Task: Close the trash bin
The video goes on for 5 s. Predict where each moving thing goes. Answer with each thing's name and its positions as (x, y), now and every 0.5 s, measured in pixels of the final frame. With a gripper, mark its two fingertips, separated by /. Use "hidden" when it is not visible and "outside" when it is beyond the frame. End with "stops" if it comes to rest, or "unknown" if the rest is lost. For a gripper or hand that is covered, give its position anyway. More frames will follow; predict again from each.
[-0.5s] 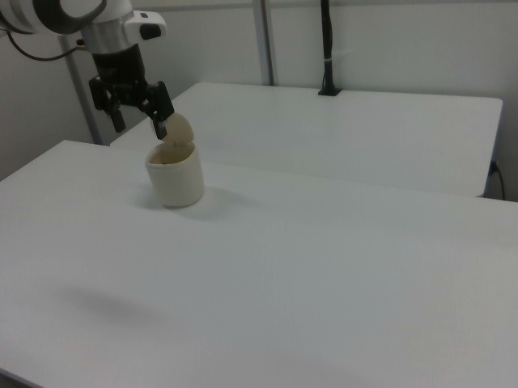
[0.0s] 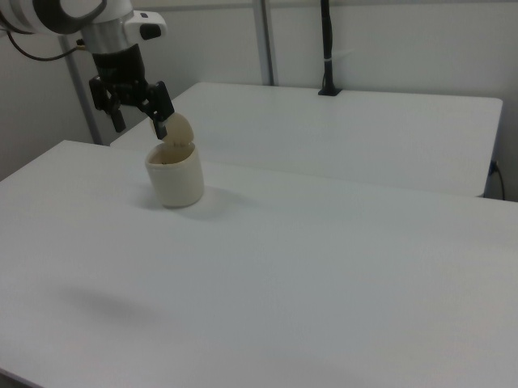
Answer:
gripper: (163, 137)/(125, 131) (163, 137)/(125, 131) (163, 137)/(125, 131) (164, 137)/(126, 131) (168, 140)/(128, 135) (159, 128)/(145, 125) (163, 114)/(163, 114) (166, 100)/(166, 100) (175, 95)/(175, 95) (175, 99)/(175, 99) (169, 107)/(169, 106)

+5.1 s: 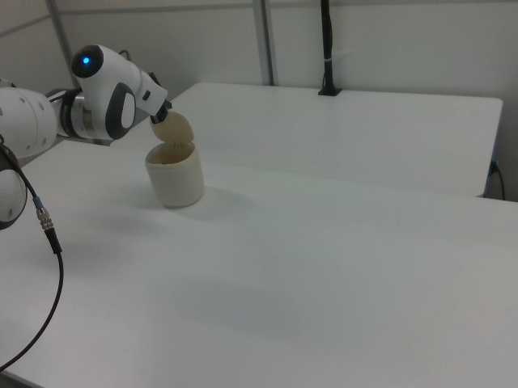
cream trash bin lid: (172, 129) (172, 131) (172, 134) (172, 141) (172, 147) (172, 150) stops
gripper: (169, 107)/(169, 107) (167, 109)/(167, 109) (166, 118)/(166, 118) (171, 131)/(171, 131) (168, 145)/(168, 145) (169, 155)/(168, 155) (169, 161)/(169, 161) (167, 156)/(167, 156) (140, 147)/(140, 147) (138, 142)/(138, 142) (156, 145)/(154, 145)

